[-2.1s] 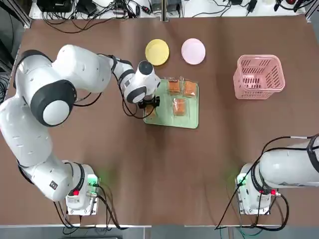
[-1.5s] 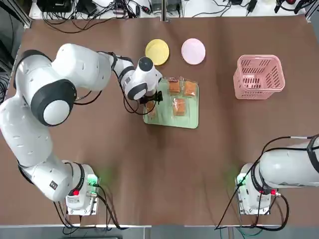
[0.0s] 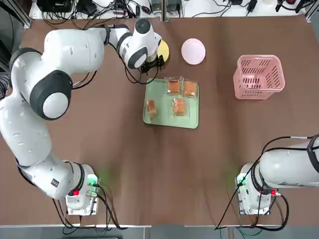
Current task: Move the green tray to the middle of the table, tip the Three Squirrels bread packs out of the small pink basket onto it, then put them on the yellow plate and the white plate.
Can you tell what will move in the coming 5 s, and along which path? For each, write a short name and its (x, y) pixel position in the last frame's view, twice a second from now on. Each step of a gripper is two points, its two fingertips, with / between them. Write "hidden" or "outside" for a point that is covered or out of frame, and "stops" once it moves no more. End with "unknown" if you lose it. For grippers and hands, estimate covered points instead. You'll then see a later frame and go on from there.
green tray: (171, 104) (171, 104) (171, 104) (171, 104) (171, 104) (170, 101) (168, 98) stops
wrapped bread pack: (174, 86) (174, 86) (174, 86) (174, 86) (174, 87) (170, 84) (161, 83) (154, 85) (149, 88) stops
wrapped bread pack: (190, 88) (190, 88) (190, 88) (190, 88) (191, 88) (189, 84) (184, 81) stops
wrapped bread pack: (179, 107) (179, 107) (179, 107) (179, 107) (179, 107) (177, 104) (175, 101) stops
left gripper: (147, 74)/(160, 70) (154, 78)/(168, 75) (162, 82)/(175, 79) (167, 86)/(180, 83) (169, 87)/(179, 84) (167, 83)/(174, 81) (157, 82)/(164, 80) (150, 84)/(157, 82) (145, 87)/(153, 85) (147, 87)/(157, 85) (149, 87)/(162, 86)

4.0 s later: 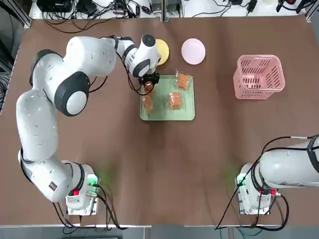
wrapped bread pack: (175, 101) (175, 101) (175, 101) (175, 101) (175, 101) (175, 101) (175, 101) (177, 100) (181, 99) (182, 99) (183, 99)
left gripper: (145, 87)/(153, 85) (147, 87)/(157, 85) (149, 87)/(162, 86) (157, 95)/(171, 94) (156, 98)/(170, 98) (155, 102)/(169, 102) (155, 103)/(169, 103) (157, 103)/(172, 103) (161, 101)/(175, 102) (161, 97)/(175, 97) (160, 91)/(174, 92)

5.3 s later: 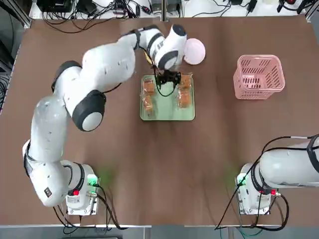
left gripper: (159, 88)/(174, 88) (138, 58)/(153, 57) (103, 27)/(121, 26) (95, 27)/(112, 26) (93, 35)/(109, 35) (112, 52)/(127, 50) (137, 70)/(151, 66) (142, 76)/(156, 72) (144, 80)/(158, 77) (143, 83)/(157, 80) (142, 85)/(156, 82)
right gripper: (278, 11)/(298, 12) (275, 11)/(294, 12) (252, 21)/(270, 21) (229, 38)/(245, 38) (206, 55)/(221, 58) (193, 72)/(207, 75) (183, 88)/(195, 91) (181, 93)/(192, 96) (179, 97)/(190, 100) (178, 98)/(189, 101) (179, 98)/(187, 101)

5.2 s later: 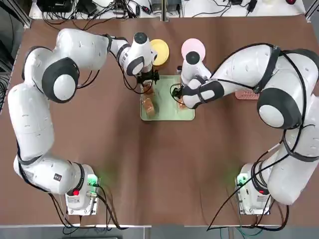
wrapped bread pack: (148, 89) (148, 90) (148, 90) (148, 90) (148, 90) (148, 90) (148, 90) (148, 90) (148, 89) (147, 88) (144, 82)
wrapped bread pack: (183, 100) (183, 100) (182, 99) (186, 90) (194, 65) (200, 43) (199, 39) (196, 45) (194, 49) stops
left gripper: (142, 87)/(156, 84) (142, 87)/(155, 84) (141, 80)/(154, 77) (141, 85)/(154, 82) (142, 85)/(156, 82) (143, 84)/(157, 82) (143, 84)/(157, 84) (143, 86)/(156, 87) (143, 86)/(154, 87) (143, 84)/(151, 85) (141, 78)/(148, 79)
right gripper: (179, 98)/(186, 101) (179, 98)/(186, 100) (179, 96)/(185, 99) (182, 86)/(189, 88) (190, 60)/(197, 62) (196, 38)/(203, 40) (195, 35)/(202, 36) (192, 41)/(199, 43) (190, 44)/(200, 46) (190, 43)/(201, 46) (191, 39)/(204, 43)

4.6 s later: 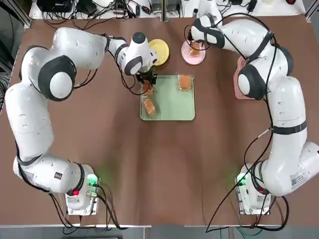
wrapped bread pack: (147, 88) (144, 79) (145, 61) (148, 55) (151, 48) (156, 42) (159, 41) (160, 41) (163, 44) stops
wrapped bread pack: (185, 82) (184, 82) (184, 82) (184, 82) (184, 82) (184, 82) (184, 82) (184, 81) (188, 71) (195, 53) (196, 49)
left gripper: (144, 84)/(151, 85) (140, 74)/(148, 76) (140, 58)/(148, 58) (144, 52)/(151, 51) (147, 47)/(154, 44) (152, 41)/(159, 38) (155, 40)/(161, 37) (156, 40)/(162, 37) (159, 44)/(165, 39) (157, 46)/(166, 39) (154, 44)/(165, 37)
right gripper: (189, 42)/(202, 46) (190, 42)/(203, 46) (185, 57)/(198, 60) (182, 65)/(195, 68) (180, 73)/(192, 76) (178, 79)/(189, 83) (179, 79)/(188, 82) (180, 78)/(187, 80) (184, 66)/(191, 69) (191, 48)/(198, 51) (192, 45)/(199, 47)

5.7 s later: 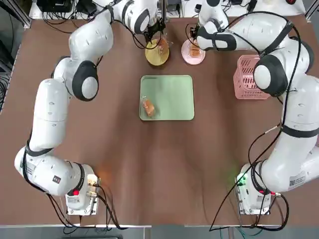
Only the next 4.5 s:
wrapped bread pack: (149, 107) (149, 107) (149, 107) (149, 107) (149, 107) (150, 109) (150, 110) (150, 107) (147, 96) (147, 77)
left gripper: (150, 43)/(163, 34) (147, 55)/(160, 49) (141, 76)/(155, 70) (142, 95)/(155, 87) (140, 106)/(153, 97) (143, 113)/(155, 104) (144, 116)/(154, 107) (146, 108)/(152, 103) (144, 97)/(150, 92) (143, 76)/(149, 72)
right gripper: (193, 40)/(199, 42) (192, 40)/(199, 43) (192, 41)/(199, 43) (192, 36)/(202, 39) (195, 28)/(207, 31) (218, 16)/(233, 17) (250, 11)/(270, 7) (271, 10)/(290, 7) (274, 8)/(293, 5) (274, 10)/(293, 7)

